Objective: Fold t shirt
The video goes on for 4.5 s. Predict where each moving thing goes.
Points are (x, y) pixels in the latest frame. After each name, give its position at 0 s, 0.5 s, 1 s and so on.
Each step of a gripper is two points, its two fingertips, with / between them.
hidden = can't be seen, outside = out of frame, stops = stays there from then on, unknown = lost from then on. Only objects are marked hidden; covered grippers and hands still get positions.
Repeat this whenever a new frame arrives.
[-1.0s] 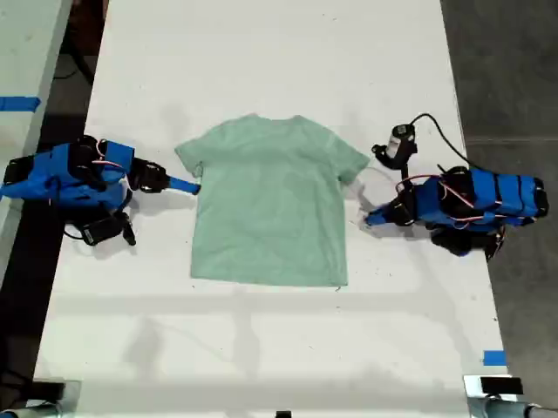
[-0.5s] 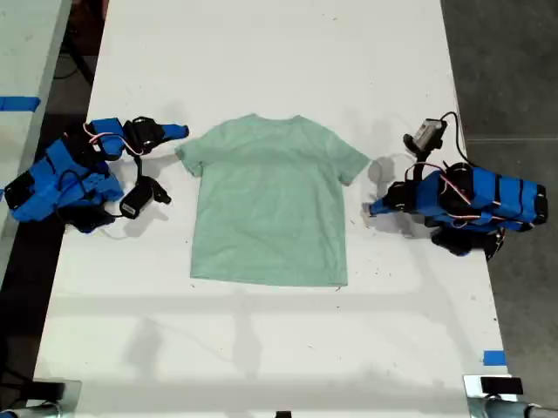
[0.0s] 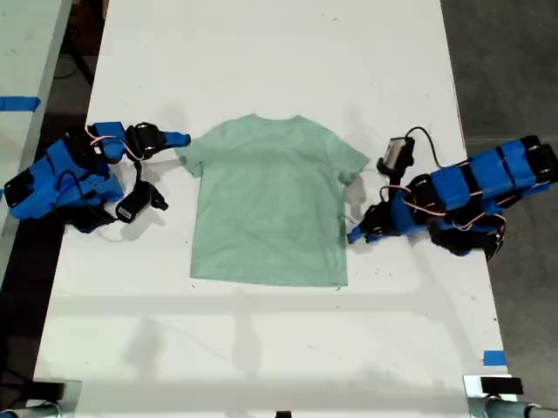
robot's left gripper: (190, 140)/(190, 140) (190, 140)/(190, 140) (190, 141)/(190, 141) (191, 142)/(191, 142) (191, 142)/(191, 142) (191, 142)/(191, 142) (191, 142)/(191, 142) (191, 142)/(191, 142) (200, 164)/(200, 163) (194, 170)/(194, 170)
robot's right gripper: (365, 240)/(352, 238) (375, 173)/(359, 169) (372, 160)/(354, 157) (358, 144)/(356, 143) (372, 154)/(352, 151) (357, 151)/(356, 151) (300, 178)/(297, 179) (337, 150)/(333, 150) (367, 209)/(366, 209) (374, 239)/(374, 240)

